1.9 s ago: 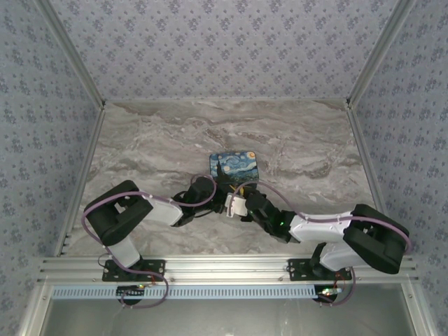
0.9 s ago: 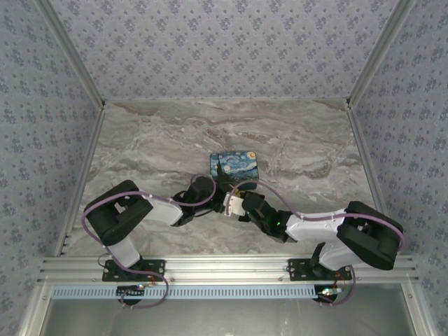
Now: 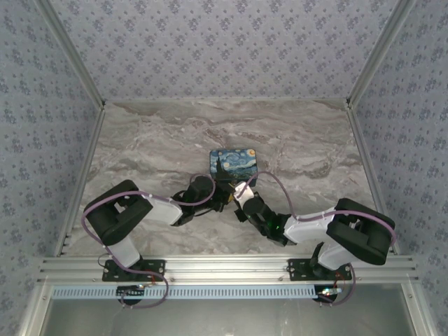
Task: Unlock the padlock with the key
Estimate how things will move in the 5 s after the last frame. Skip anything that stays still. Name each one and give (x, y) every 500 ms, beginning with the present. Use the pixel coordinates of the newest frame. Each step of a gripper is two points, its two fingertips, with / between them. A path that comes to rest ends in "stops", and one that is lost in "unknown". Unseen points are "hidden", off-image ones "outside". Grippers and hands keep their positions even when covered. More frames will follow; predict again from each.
robot's left gripper: (235, 191)/(235, 190) (231, 196)/(235, 186) (209, 186)/(217, 171) (194, 183)/(205, 168) (194, 178)/(207, 163) (196, 173)/(210, 159) (205, 175)/(222, 163) (208, 178)/(225, 167) (213, 176)/(227, 166) (215, 177)/(224, 169) (215, 182)/(224, 174)
robot's right gripper: (238, 195)/(238, 195) (240, 193)/(240, 193) (242, 192)/(242, 192) (243, 194)/(243, 194) (243, 201)/(245, 203) (252, 196)/(262, 204) (260, 199)/(276, 207) (260, 203)/(276, 210) (260, 203)/(277, 211) (259, 201)/(276, 208) (247, 192)/(260, 193)

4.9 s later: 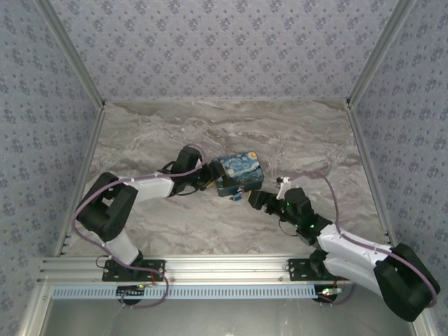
robot's right gripper: (250, 193)/(263, 195) (238, 194)/(248, 194) (233, 194)/(242, 194) (234, 194)/(245, 193) (233, 192)/(243, 191) (234, 192)/(241, 191) (236, 191)/(242, 191) (236, 192)/(242, 191) (237, 194)/(245, 194) (235, 194)/(240, 193) (234, 193)/(239, 193)

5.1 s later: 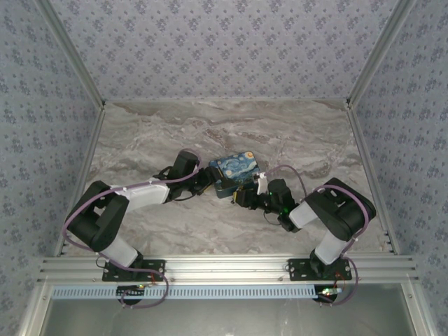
small teal padlock: (237, 197) (238, 197) (240, 195) (243, 190) (247, 186) (256, 187) (262, 206) (263, 225) stops
small metal key: (232, 202) (235, 204) (236, 204) hidden hidden hidden (262, 218) (264, 232) stops
robot's left gripper: (211, 184)/(220, 177) (211, 184)/(220, 177) (211, 184)/(220, 177) (211, 185)/(220, 178) (212, 186)/(221, 178) (210, 186)/(220, 177) (189, 178)/(205, 166) (173, 183)/(190, 170) (169, 187)/(185, 173) (163, 182)/(180, 168) (138, 158)/(161, 150)
robot's right gripper: (234, 193)/(239, 193) (236, 193)/(238, 193) (239, 193)/(240, 193) (245, 190)/(245, 190) (251, 182)/(251, 182) (259, 183)/(259, 183) (262, 201)/(262, 201) (262, 220)/(262, 220) (258, 222)/(261, 222) (263, 203)/(274, 203) (283, 179)/(310, 178)

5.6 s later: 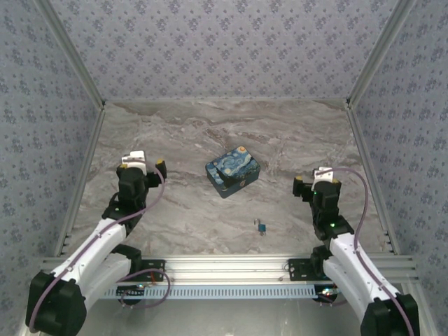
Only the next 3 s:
robot's left gripper: (131, 164)/(158, 161) (127, 168)/(153, 165) (126, 169)/(152, 166) (132, 172)/(157, 171) (137, 164)/(162, 167) (128, 157)/(152, 156) (127, 159)/(150, 157)
robot's right gripper: (301, 178)/(327, 180) (304, 175)/(329, 179) (303, 162)/(327, 165) (300, 157)/(323, 159) stops

